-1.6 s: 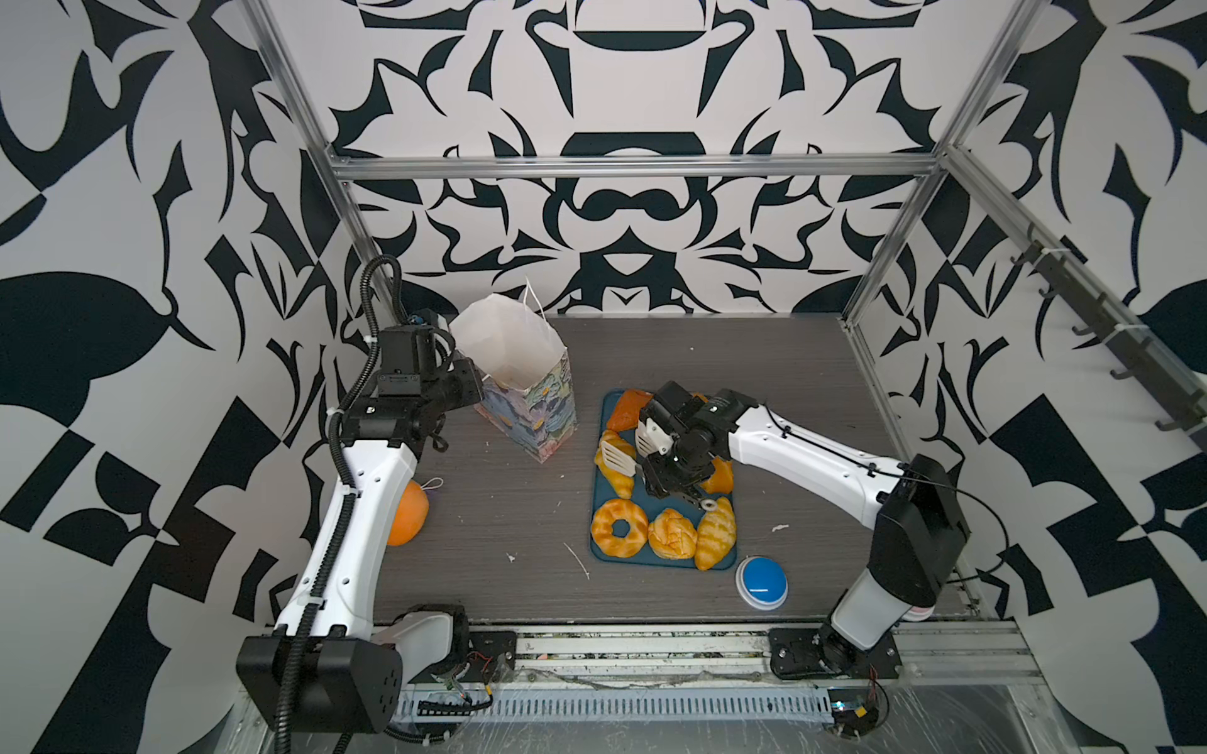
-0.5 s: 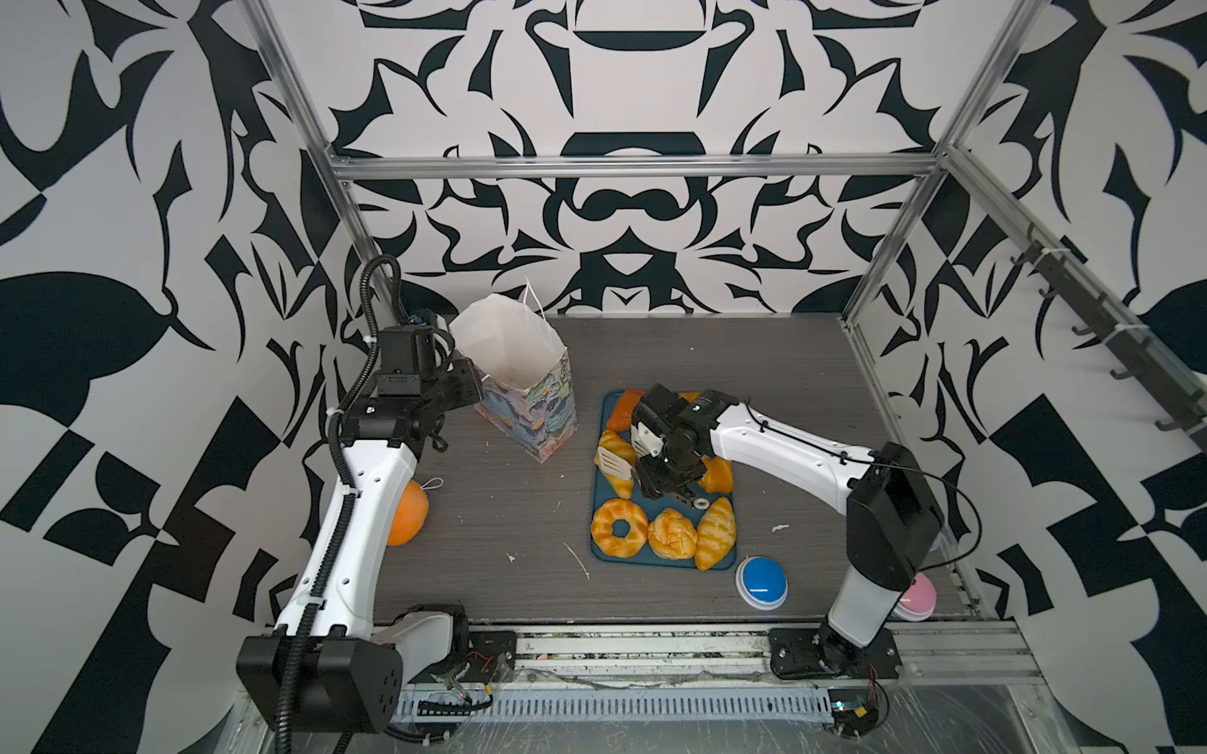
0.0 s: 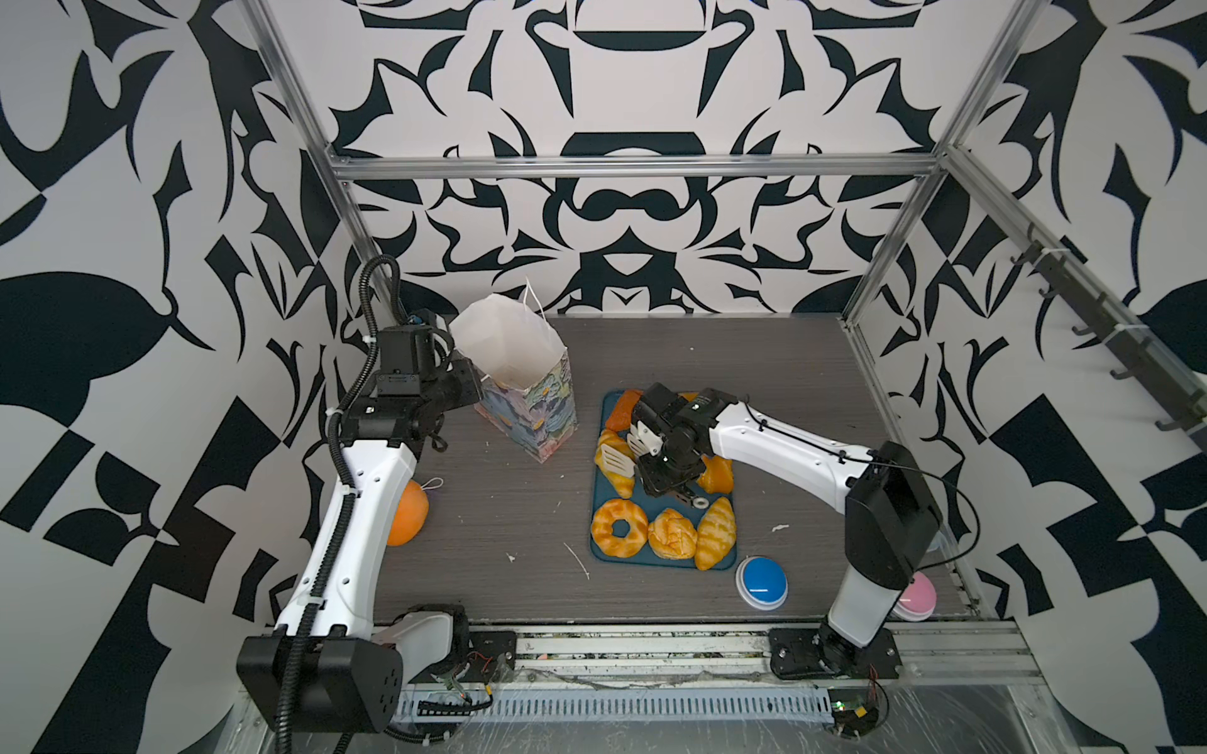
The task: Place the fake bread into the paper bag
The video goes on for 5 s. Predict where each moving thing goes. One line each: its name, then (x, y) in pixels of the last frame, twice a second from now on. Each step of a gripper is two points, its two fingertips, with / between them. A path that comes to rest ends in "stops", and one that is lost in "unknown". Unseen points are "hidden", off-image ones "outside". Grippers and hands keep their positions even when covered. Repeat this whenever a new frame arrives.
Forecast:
croissant: (615, 464) (616, 453) (617, 441) (619, 408) (604, 376) (587, 354) (567, 329) (533, 316) (501, 327) (511, 339) (513, 342)
robot's right gripper: (647, 492)/(665, 484) (648, 485)/(666, 477) (657, 475)/(675, 468) (659, 450)/(678, 443) (648, 424)/(667, 417) (636, 403)/(653, 397) (616, 384)/(633, 377) (584, 370)/(600, 363) (555, 375)/(571, 367) (561, 385)/(578, 377) (562, 385)/(580, 377)

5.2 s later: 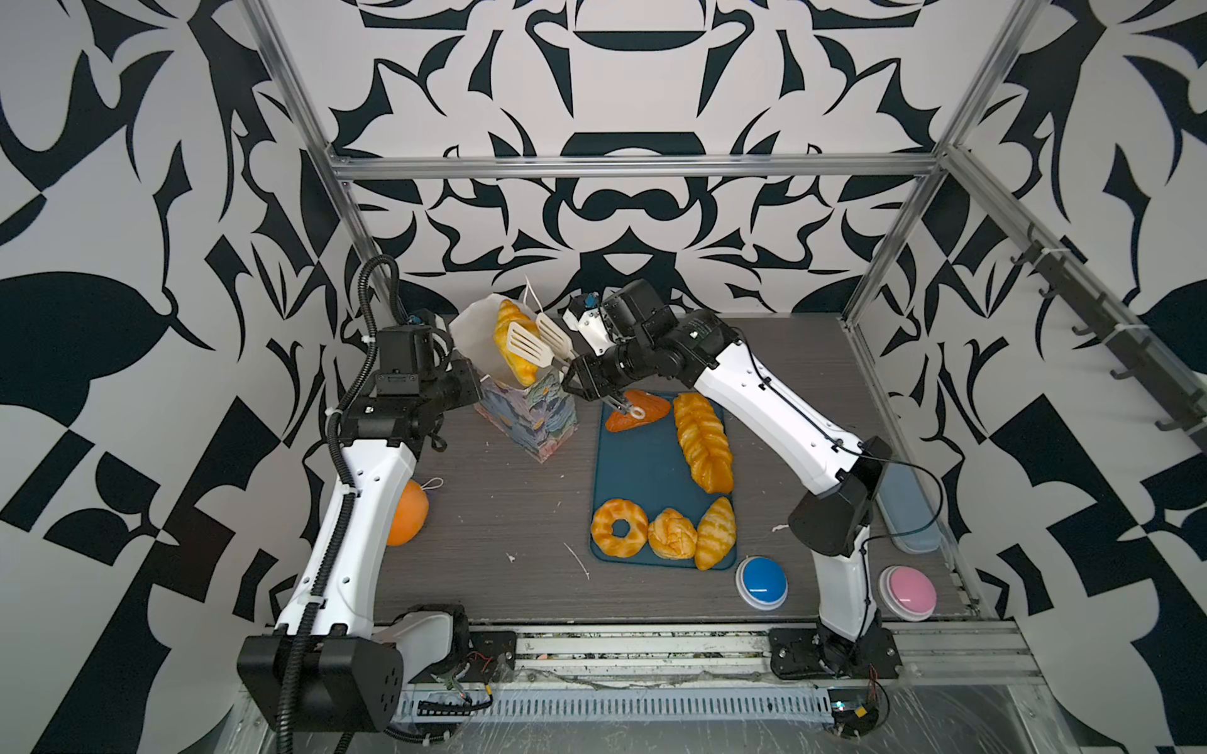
croissant: (515, 343) (516, 362) (517, 381) stops
robot's right gripper: (562, 387)/(581, 379) (562, 390)/(583, 381) (562, 390)/(583, 381) (577, 380)/(599, 370) (623, 424)/(645, 413) (667, 486)/(688, 475) (677, 506)/(698, 496) (675, 529)/(696, 518) (674, 537)/(695, 526) stops

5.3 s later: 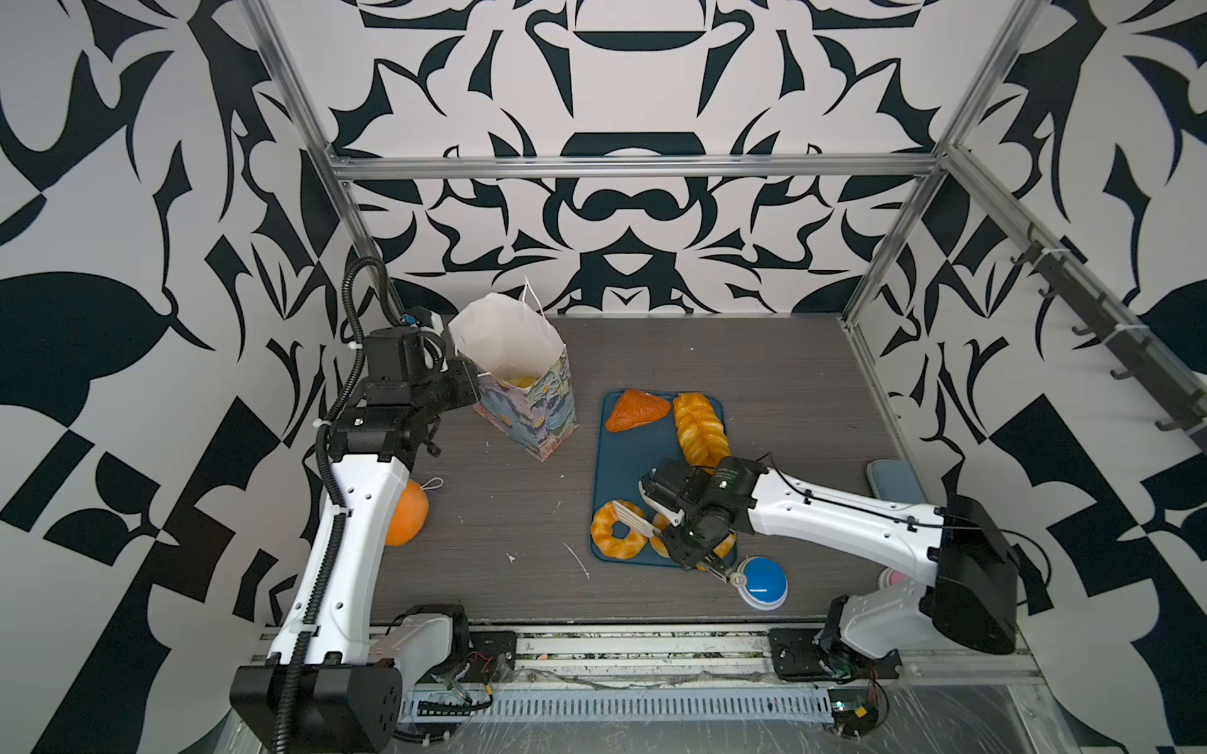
ring-shaped bread: (619, 530) (619, 530) (619, 530) (619, 530) (619, 529) (618, 515) (615, 468) (604, 417) (579, 371) (554, 352) (525, 336)
robot's right gripper: (674, 556)/(693, 540) (667, 542)/(686, 525) (669, 544)/(687, 526) (669, 544)/(684, 528) (672, 540)/(682, 529) (674, 530)/(684, 519) (672, 492)/(684, 482) (665, 452)/(678, 444) (639, 411)/(652, 403) (618, 395)/(631, 388) (583, 375)/(597, 368)

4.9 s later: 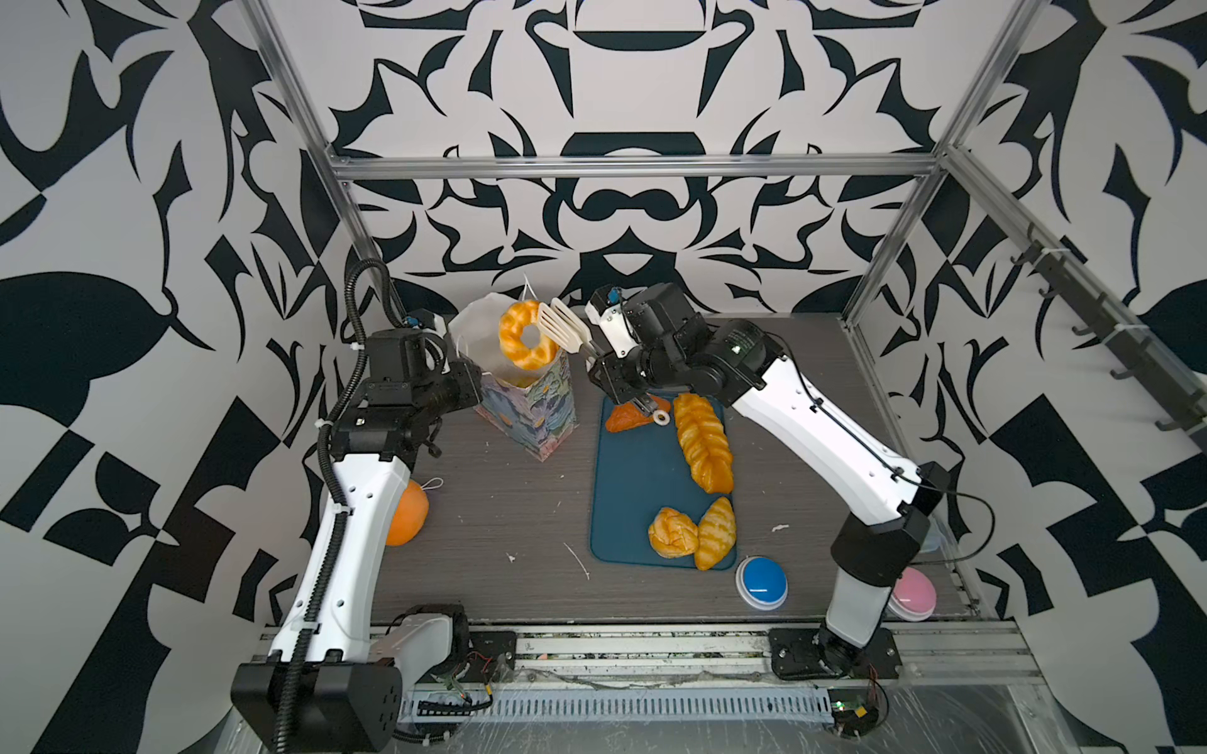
robot's right gripper: (589, 377)/(603, 370) (570, 377)/(583, 371) (572, 380)/(587, 373) (574, 379)/(590, 371) (575, 382)/(593, 374) (603, 385)/(620, 377) (639, 416)/(657, 407) (674, 449)/(692, 440) (697, 489)/(715, 480) (712, 521)/(730, 512) (723, 548)/(740, 539)

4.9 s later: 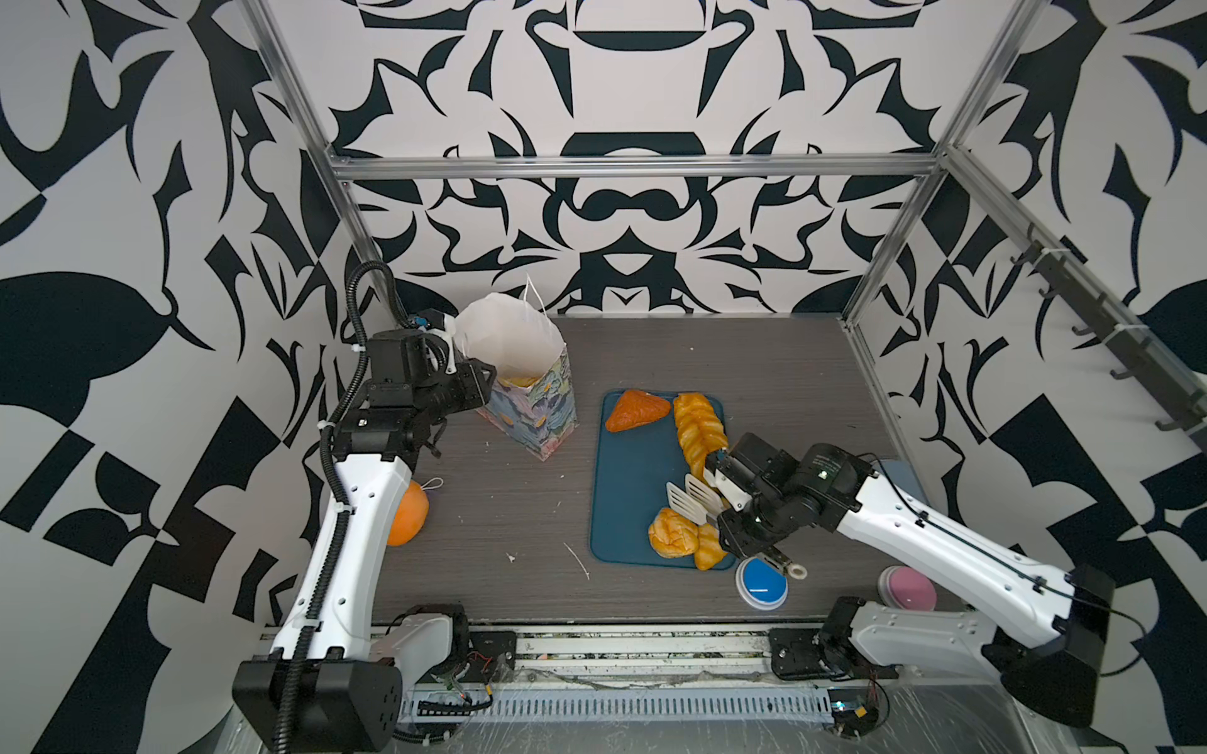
round knotted bun: (673, 533) (673, 533) (673, 533) (673, 533) (673, 533) (673, 532) (666, 515) (655, 484) (636, 448) (611, 408) (577, 367)
robot's right gripper: (722, 546)/(740, 537) (724, 556)/(743, 548) (724, 564)/(743, 556) (721, 563)/(740, 554) (718, 564)/(737, 556) (721, 564)/(735, 558) (716, 550)/(728, 545) (708, 520)/(720, 515) (691, 487)/(702, 481) (671, 450)/(682, 444) (640, 413)/(652, 406)

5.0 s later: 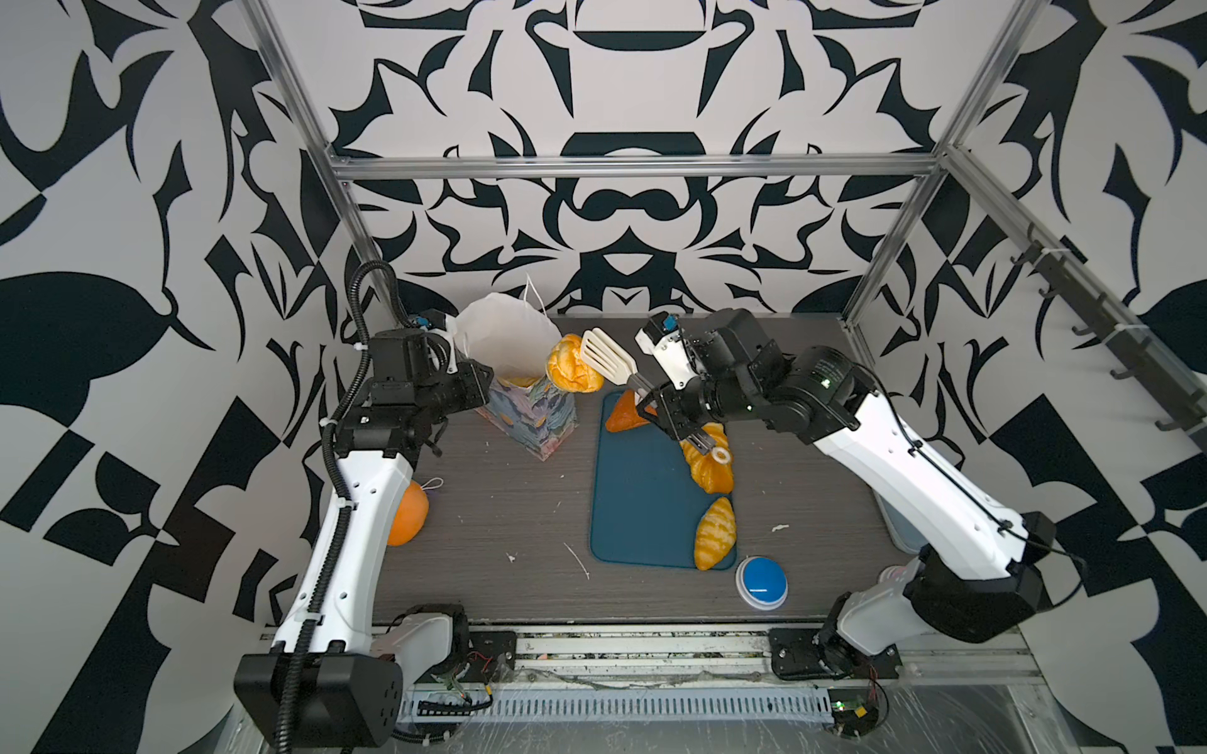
round knotted bun: (575, 364) (541, 349) (524, 343) (522, 340) (520, 339) (521, 342) (522, 346) hidden hidden hidden hidden
robot's right gripper: (638, 411)/(649, 404) (603, 394)/(614, 387) (587, 384)/(598, 379) (579, 376)/(589, 372) (572, 377)/(582, 373) (568, 379)/(581, 375) (567, 382)/(582, 377) (567, 381)/(583, 376) (595, 369)/(611, 363) (657, 407)/(673, 401) (696, 443)/(713, 439)

